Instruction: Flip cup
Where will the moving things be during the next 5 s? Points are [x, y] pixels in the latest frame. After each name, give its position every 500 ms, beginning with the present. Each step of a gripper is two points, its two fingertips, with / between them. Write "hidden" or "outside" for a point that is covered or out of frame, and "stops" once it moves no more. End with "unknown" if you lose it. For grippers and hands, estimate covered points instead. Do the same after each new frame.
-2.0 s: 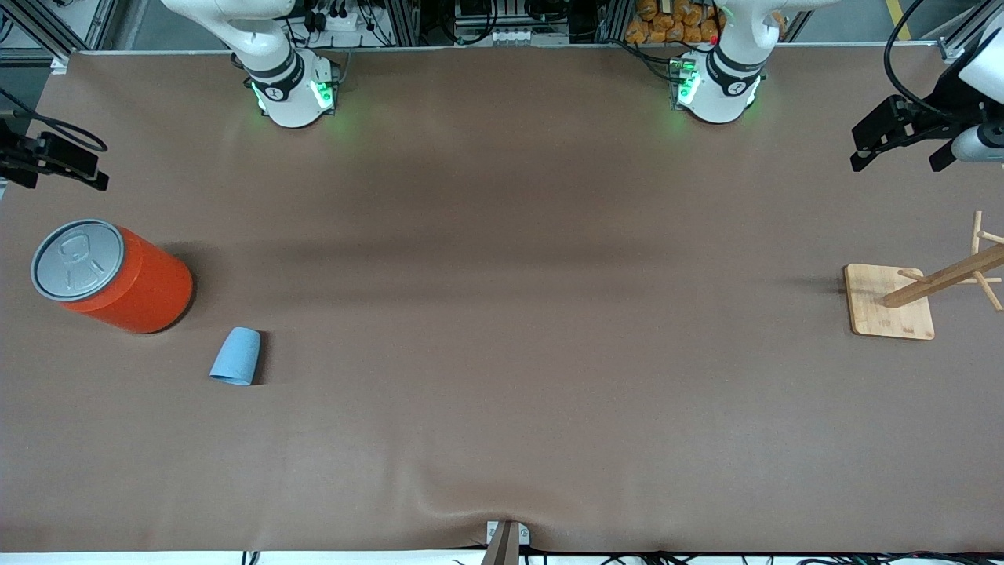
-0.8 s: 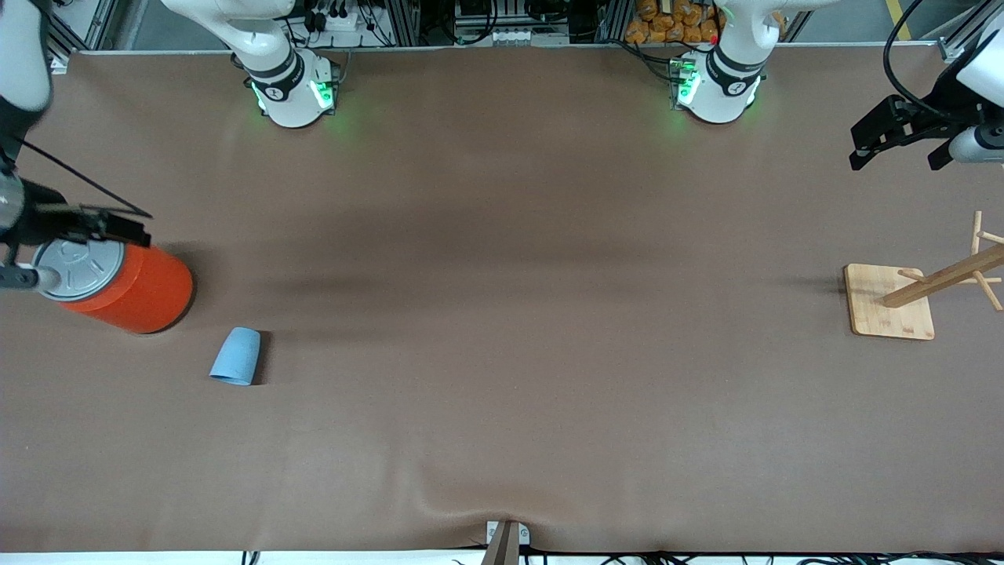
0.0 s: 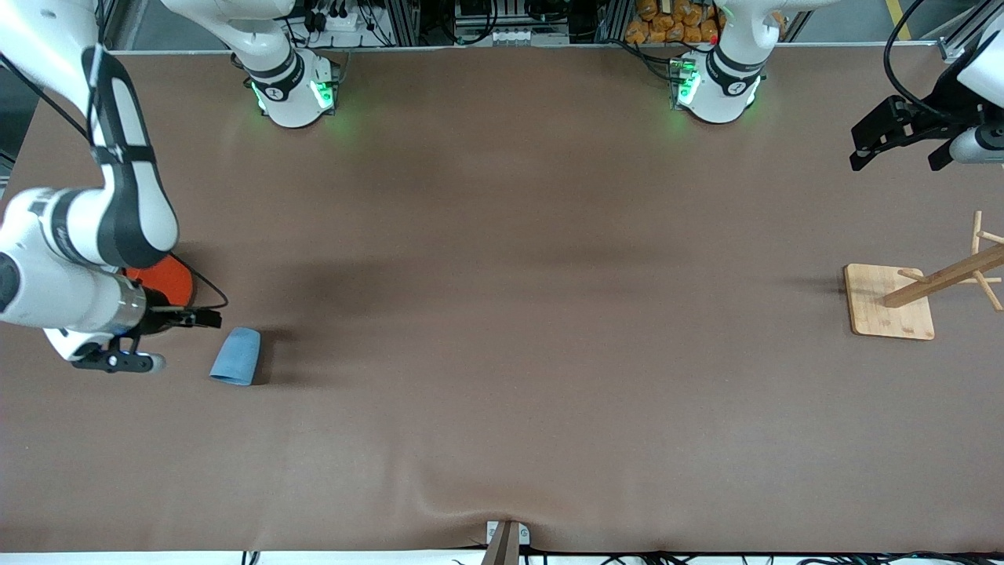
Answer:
light blue cup: [237, 356] [237, 356] [237, 356] [236, 360] [240, 373] [309, 364] [442, 317] [483, 295] [486, 302] stops
robot's left gripper: [855, 166]/[927, 165] [855, 166]/[927, 165] [856, 166]/[928, 165] [856, 166]/[928, 165] [856, 166]/[928, 165] [859, 165]/[932, 164] [861, 167]/[934, 166] [872, 169]/[944, 166] [861, 178]/[932, 175] [801, 191]/[868, 195] [686, 227]/[742, 236]
robot's right gripper: [171, 321]/[217, 323] [204, 349]/[245, 352] [216, 354]/[256, 356] [221, 356]/[254, 356] [210, 374]/[243, 358] [280, 378]/[304, 348] [436, 328]/[442, 293] [485, 306]/[484, 274] [481, 316]/[480, 279] [485, 312]/[489, 273] [455, 301]/[470, 259]

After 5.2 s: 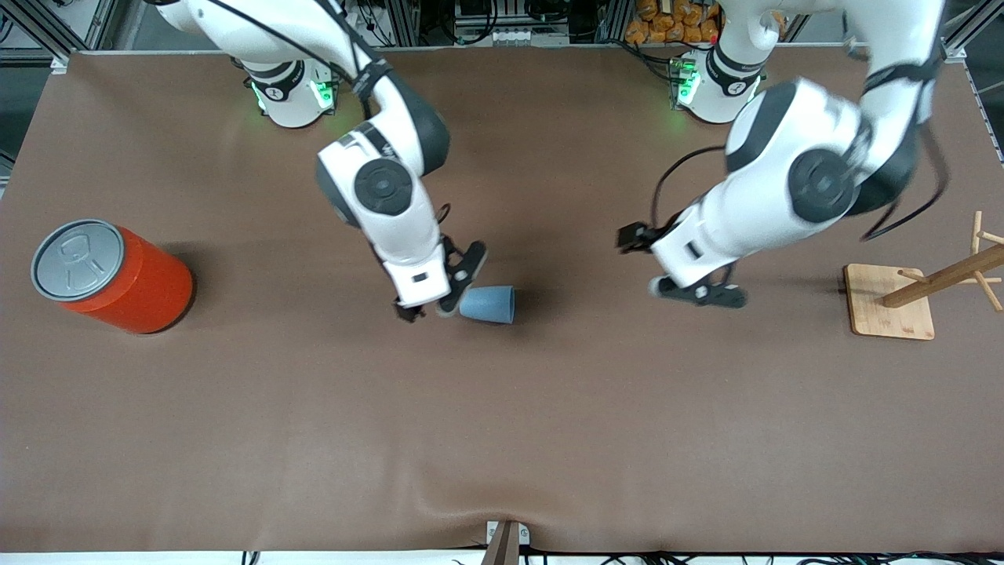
light blue cup: [488, 303] [488, 303] [488, 301] [488, 300] [489, 304] [559, 321] [694, 343] [746, 342] [750, 339] stops
robot's left gripper: [625, 248]/[676, 257] [555, 291]/[593, 291] [502, 299]/[533, 296] [488, 298]/[511, 296] [483, 299]/[491, 298] [513, 327]/[515, 328] [693, 341]/[696, 340] [738, 343]/[740, 343] [744, 349]/[775, 345] [810, 283]/[873, 274] [794, 193]/[859, 186]
robot's right gripper: [421, 312]/[444, 271] [319, 326]/[361, 291] [167, 337]/[225, 314] [76, 272]/[143, 259] [70, 206]/[133, 204] [39, 201]/[104, 202] [40, 190]/[104, 193] [35, 196]/[100, 198] [38, 194]/[102, 199] stops

